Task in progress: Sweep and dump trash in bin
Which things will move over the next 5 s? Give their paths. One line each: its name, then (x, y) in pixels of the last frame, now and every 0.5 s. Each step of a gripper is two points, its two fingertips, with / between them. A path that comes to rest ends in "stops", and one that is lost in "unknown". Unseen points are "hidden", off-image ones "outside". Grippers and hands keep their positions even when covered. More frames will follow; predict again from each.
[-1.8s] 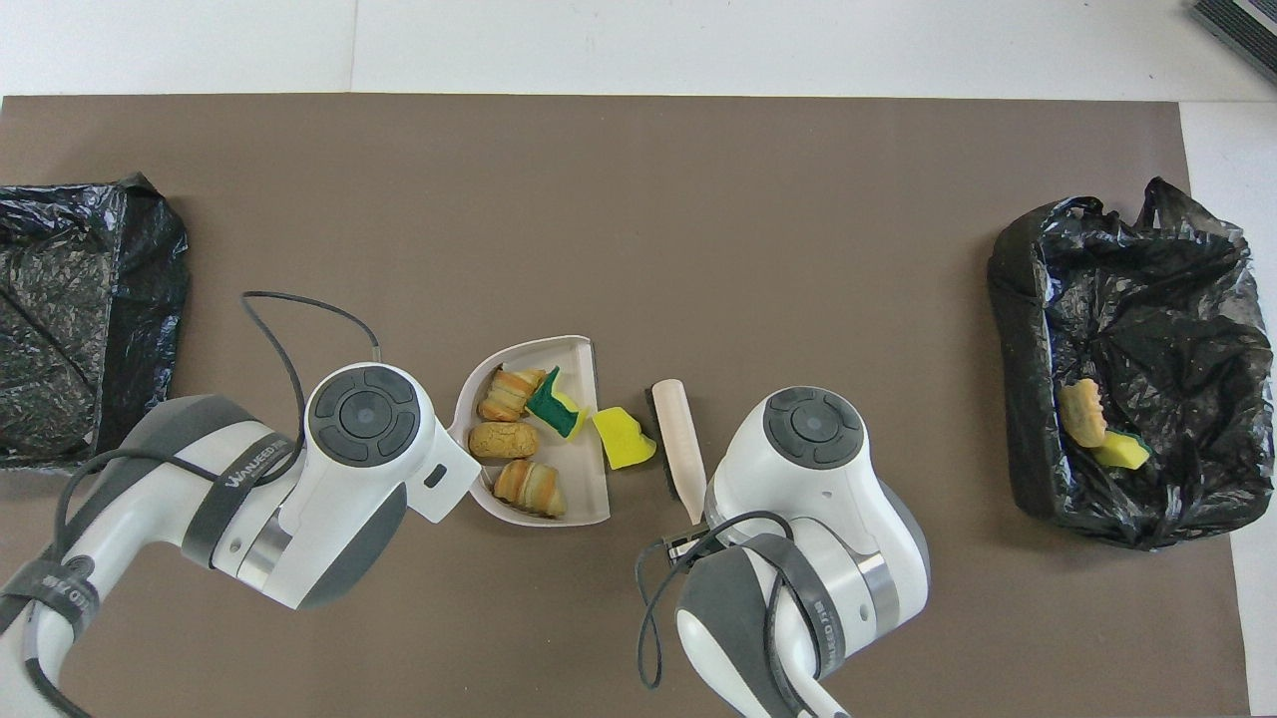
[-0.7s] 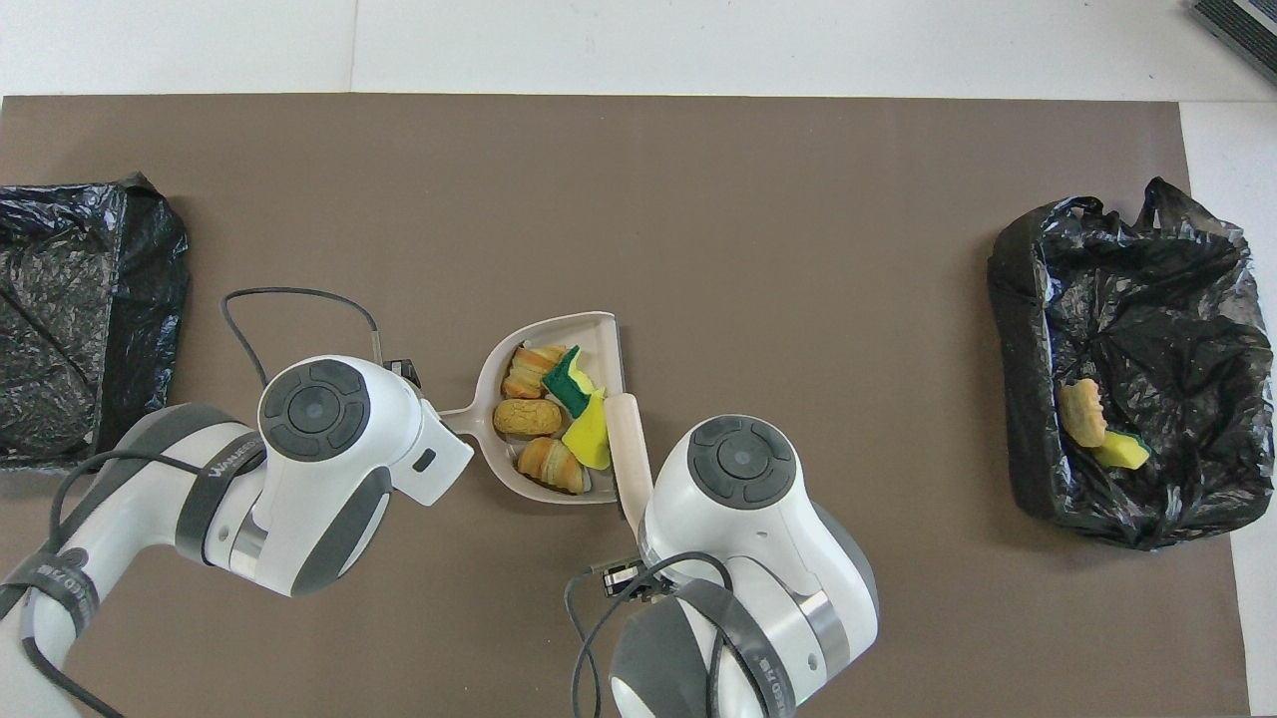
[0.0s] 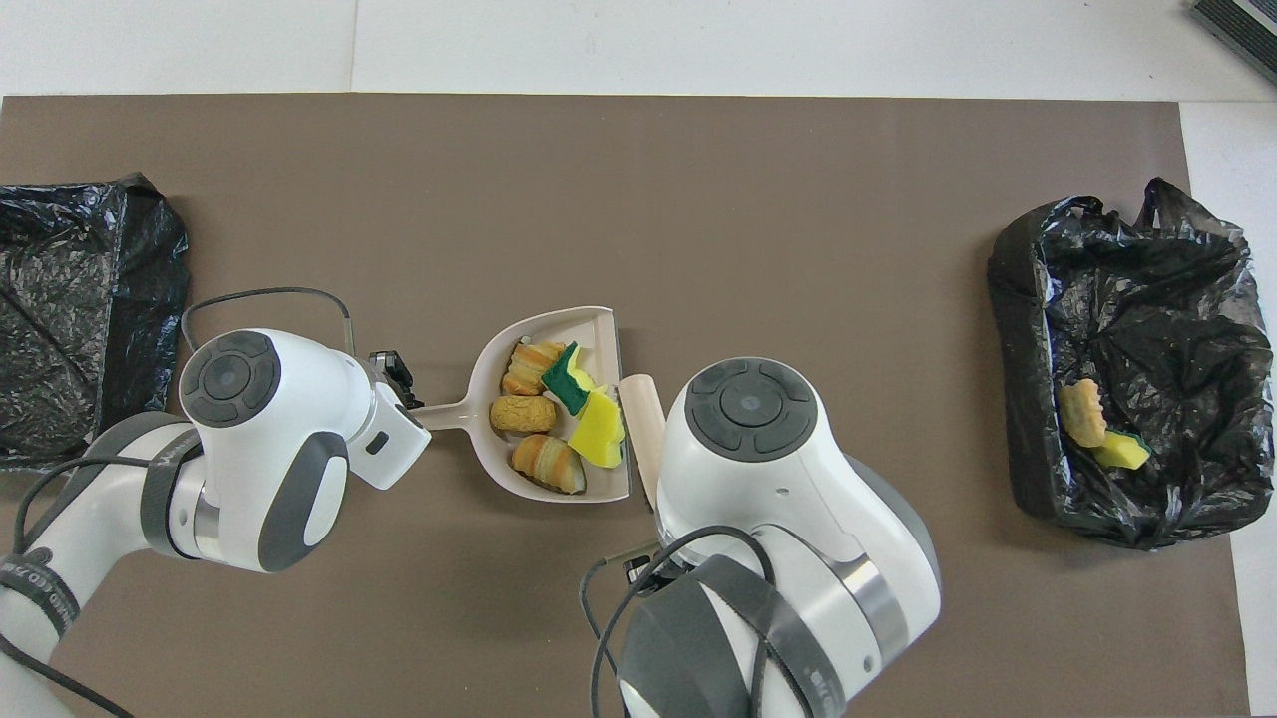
beige dustpan: (523, 407) (517, 399) (412, 355) (183, 302) (43, 350) (4, 373) (6, 330) (8, 303) hidden hidden (164, 269)
beige hand brush: (658, 503) (724, 489) (748, 505) (667, 557) (648, 562) (641, 564) stops
yellow sponge piece: (597, 427) (589, 419) (486, 377) (258, 324) (105, 374) (22, 405) (33, 361) (49, 353) (64, 387) stops
green and yellow sponge piece: (567, 377) (561, 367) (460, 322) (231, 264) (88, 308) (6, 337) (15, 297) (46, 272) (90, 273) stops
croissant piece: (529, 367) (523, 357) (421, 313) (193, 260) (52, 301) hidden hidden (15, 268) (38, 283) stops
golden brown nugget: (521, 413) (513, 405) (410, 365) (181, 318) (34, 359) hidden hidden hidden (22, 341) stops
striped bread roll: (547, 463) (539, 455) (437, 417) (212, 372) (60, 420) (0, 459) hidden hidden (4, 377) stops
robot's left gripper: (420, 429)/(419, 405) (391, 413)/(391, 389) (262, 354)/(261, 327) (39, 354)/(39, 325) outside outside outside outside outside outside outside
robot's right gripper: (708, 579)/(685, 587) (777, 562)/(752, 566) (775, 606)/(751, 608) (688, 625)/(665, 625) (660, 621)/(639, 621) (658, 621)/(636, 622) (668, 615)/(624, 618) (712, 538)/(636, 543) (813, 411)/(734, 408) (949, 335)/(863, 334) (1098, 320)/(999, 308)

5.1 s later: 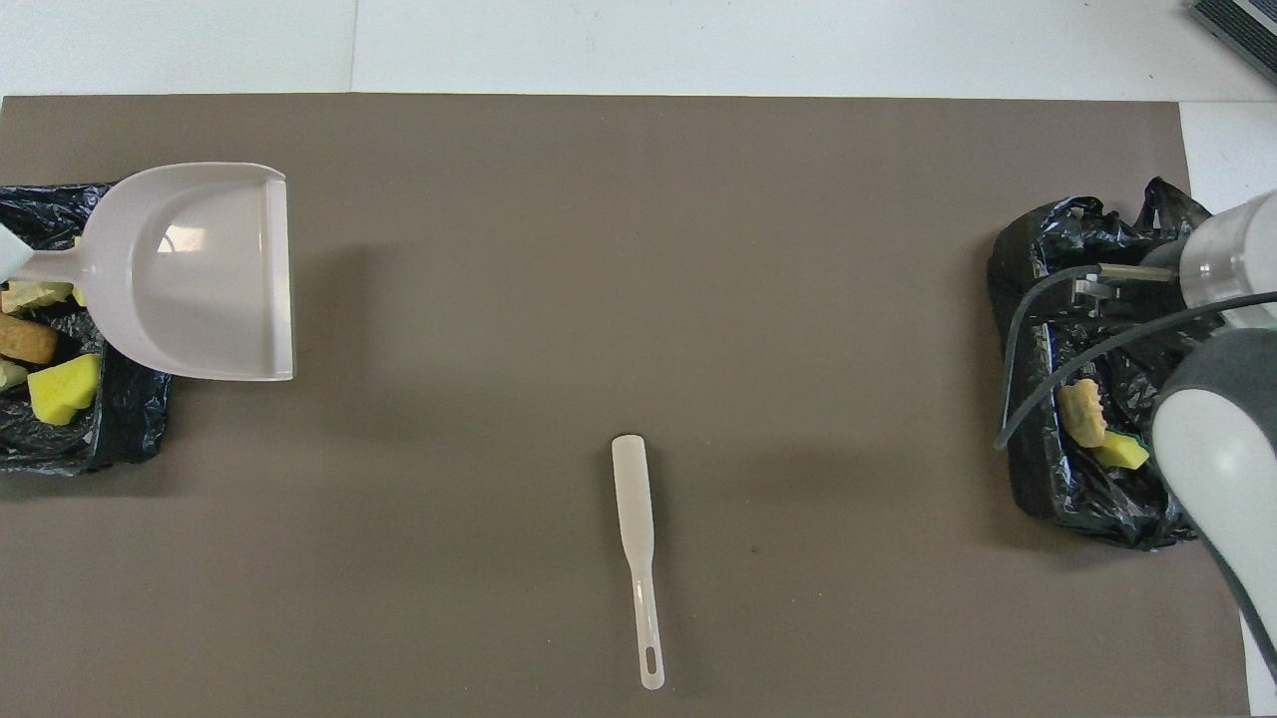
beige dustpan: (164, 269) (299, 242) (405, 236) (521, 245) (572, 261) (601, 282) (617, 295) stops
robot's left gripper: (7, 286)/(7, 256) (208, 319)/(191, 297) (397, 346)/(374, 334) (545, 356)/(520, 353) (607, 374)/(582, 376) (641, 381)/(604, 385) (568, 318)/(491, 333) (388, 257)/(307, 267) (222, 297)/(128, 297) (150, 340)/(45, 335) (144, 365)/(38, 360)
robot's right gripper: (1134, 326)/(1030, 312) (1221, 349)/(1106, 334) (1214, 369)/(1104, 353) (1223, 372)/(1112, 361) (1238, 363)/(1125, 354) (1233, 363)/(1120, 355) stops

